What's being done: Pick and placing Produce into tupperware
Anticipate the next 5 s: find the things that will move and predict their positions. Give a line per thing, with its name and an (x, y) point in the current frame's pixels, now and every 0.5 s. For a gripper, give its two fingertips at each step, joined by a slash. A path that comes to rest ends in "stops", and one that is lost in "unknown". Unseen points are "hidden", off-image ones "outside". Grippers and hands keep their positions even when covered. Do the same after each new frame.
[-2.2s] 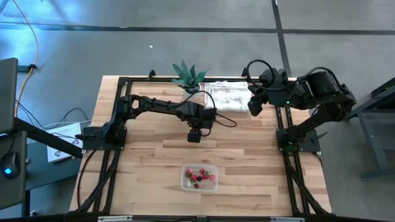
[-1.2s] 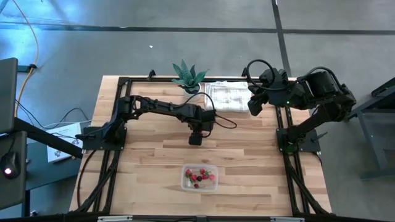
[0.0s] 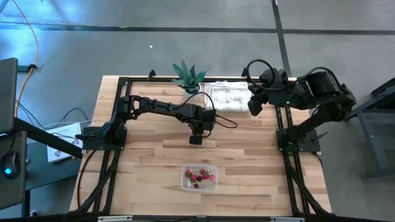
robot's left gripper: (201, 130)/(201, 130) (201, 130)/(201, 131) (198, 126)/(197, 133) (200, 126)/(199, 134) (198, 128)/(198, 135) (199, 128)/(198, 135) (198, 130)/(198, 133) (199, 129)/(198, 132) (197, 152)/(196, 156) (198, 167)/(196, 171) (199, 172)/(197, 178)

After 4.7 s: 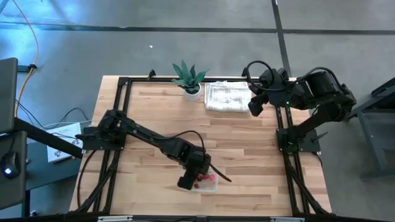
robot's left gripper: (199, 172)/(197, 177) (201, 169)/(198, 177) (203, 143)/(200, 154) (191, 114)/(191, 126) (170, 104)/(171, 114) (165, 105)/(165, 114) (160, 107)/(161, 116) (155, 117)/(157, 125) (154, 118)/(156, 127) (155, 119)/(156, 126) (155, 122)/(156, 128)
robot's right gripper: (249, 88)/(249, 88) (248, 90)/(248, 90) (251, 86)/(251, 86) (265, 83)/(265, 83) (252, 103)/(252, 103) (255, 109)/(255, 109) (260, 107)/(260, 107) (259, 108)/(259, 108) (256, 111)/(256, 111) (255, 114)/(255, 114) (254, 116)/(254, 116)

